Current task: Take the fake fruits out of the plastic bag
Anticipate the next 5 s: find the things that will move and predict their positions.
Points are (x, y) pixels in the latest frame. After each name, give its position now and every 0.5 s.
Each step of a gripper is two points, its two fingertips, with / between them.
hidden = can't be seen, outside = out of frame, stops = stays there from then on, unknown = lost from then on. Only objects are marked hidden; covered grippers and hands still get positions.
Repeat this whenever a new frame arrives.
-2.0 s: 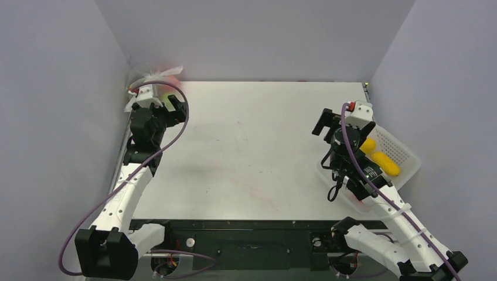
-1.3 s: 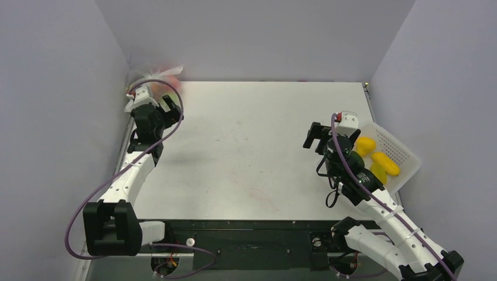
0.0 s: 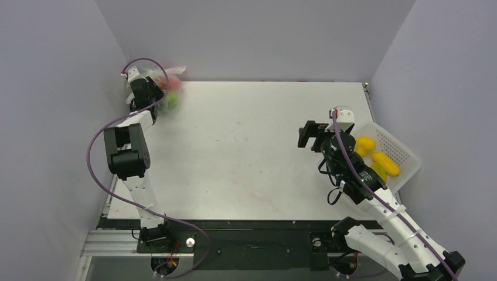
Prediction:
translucent plastic bag of fake fruits: (157, 90) (162, 90) (214, 126) (248, 163) (247, 164) (247, 164) (247, 165) (247, 167) (247, 168) (245, 165) (243, 162)
robot's left gripper: (155, 91)/(159, 89) (171, 103)/(171, 103) (222, 137)/(222, 137) (242, 177)/(244, 177) (220, 165)/(234, 164) (219, 125)/(236, 124) (238, 140)/(251, 143) (246, 146)/(247, 147) (249, 147)/(249, 147) (243, 142)/(243, 142) (233, 137)/(233, 137)
robot's right gripper: (301, 129)/(324, 130) (297, 129)/(319, 131) (288, 133)/(308, 134) (276, 141)/(296, 141) (258, 154)/(278, 151) (246, 154)/(264, 153) (248, 156)/(263, 158) (255, 157)/(269, 158) (245, 157)/(258, 156) (247, 159)/(248, 159) (246, 162)/(246, 162)

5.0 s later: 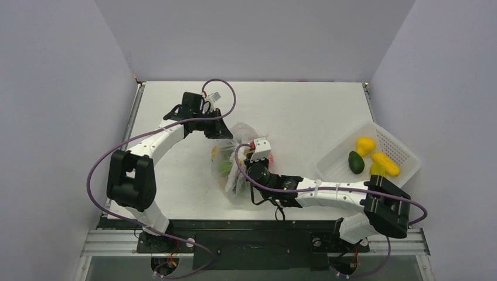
translucent plastic bag of fake fruits: (243, 162) (240, 163) (240, 163) (241, 163) (241, 163) (241, 164) (241, 166) (243, 166) (248, 168) (250, 172) (253, 175)
robot's left gripper: (232, 136)/(232, 136) (222, 131)/(222, 131) (222, 130)/(222, 130) (225, 130)/(225, 130) (228, 132)/(228, 132) (223, 131)/(223, 131) (214, 130)/(214, 130) (202, 119)/(216, 119) (234, 127)/(248, 146) (247, 133)/(256, 151) (255, 146)/(258, 152)
robot's right gripper: (246, 162)/(246, 162) (256, 168)/(256, 168) (252, 164)/(254, 163) (239, 155)/(248, 153) (238, 154)/(244, 152) (251, 157)/(251, 157) (265, 173)/(265, 173) (272, 168)/(272, 168) (276, 164)/(276, 164) (278, 165)/(278, 165) (279, 167)/(279, 167)

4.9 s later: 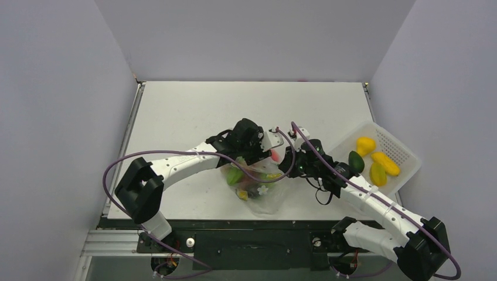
translucent plastic bag of fake fruits: (253, 175) (251, 174) (246, 172) (242, 169) stops
robot's left gripper: (255, 145)/(259, 155) (248, 144)/(248, 144) (224, 132)/(224, 132) (219, 123)/(219, 123) (228, 121)/(228, 121) (229, 121)/(229, 121) (228, 120)/(228, 120) (218, 115)/(218, 115) (209, 130)/(221, 130) (216, 141)/(234, 142) (217, 121)/(240, 122)
robot's right gripper: (279, 167)/(279, 167) (280, 164)/(280, 164) (281, 160)/(281, 160) (276, 159)/(278, 159) (270, 141)/(281, 141) (253, 146)/(266, 144) (263, 141)/(263, 141) (296, 142)/(296, 142) (290, 137)/(290, 137) stops

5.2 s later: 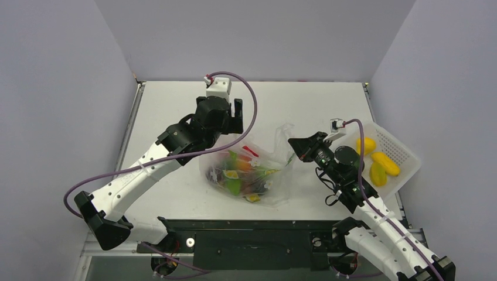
translucent plastic bag of fake fruits: (245, 167) (245, 165) (243, 167) (243, 167) (242, 159) (240, 132) (241, 143) (243, 150) stops
robot's left gripper: (219, 116)/(238, 117) (228, 112)/(228, 112) (234, 134)/(234, 134) (233, 140)/(233, 140) (216, 128)/(216, 128) (188, 91)/(188, 91) (199, 161)/(199, 161) (198, 165)/(201, 164) (198, 163)/(204, 160) (199, 169)/(204, 167) (208, 128)/(222, 132)
robot's right gripper: (289, 140)/(289, 140) (289, 146)/(291, 146) (272, 157)/(288, 153) (266, 154)/(283, 147) (266, 137)/(266, 137) (277, 94)/(277, 94) (275, 154)/(281, 157) (281, 158)/(297, 159) (265, 153)/(279, 161) (261, 157)/(263, 159) (266, 166)/(266, 166)

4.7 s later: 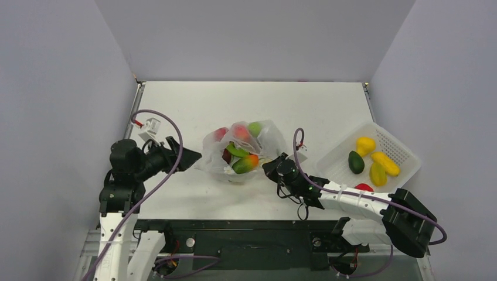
robot's left gripper: (189, 155)/(200, 154) (230, 126)/(245, 133) (219, 131)/(235, 144) (223, 134)/(223, 134) (229, 133)/(229, 133) (232, 134)/(232, 134) (235, 136)/(235, 136) (237, 138)/(237, 138) (238, 140)/(238, 140) (236, 139)/(242, 143) (214, 141)/(232, 150)
robot's right gripper: (264, 165)/(264, 165) (266, 165)/(266, 165) (266, 165)/(266, 165) (260, 175)/(260, 175) (253, 192)/(259, 192) (255, 191)/(274, 187) (249, 173)/(274, 169) (276, 159)/(287, 158) (279, 158)/(299, 153) (277, 151)/(277, 151) (262, 156)/(262, 156)

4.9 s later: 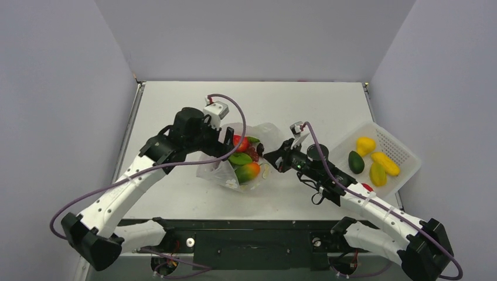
translucent plastic bag of fake fruits: (241, 157) (236, 163) (237, 165) (239, 168) (241, 170) (243, 170) (245, 170) (248, 170) (248, 171) (246, 161) (236, 129)
robot's left gripper: (217, 140)/(234, 149) (200, 163)/(219, 168) (205, 166)/(205, 166) (211, 164)/(211, 164) (214, 165)/(214, 165) (215, 165)/(215, 165) (214, 165)/(214, 165) (214, 165)/(214, 165) (214, 166)/(214, 166) (221, 164)/(221, 164) (210, 108)/(210, 108)
robot's right gripper: (264, 155)/(264, 155) (253, 168)/(253, 168) (253, 174)/(253, 174) (276, 166)/(292, 165) (275, 165)/(297, 160) (248, 163)/(272, 154) (243, 183)/(255, 178) (264, 168)/(284, 163) (275, 170)/(296, 165) (268, 165)/(268, 165) (257, 111)/(257, 111)

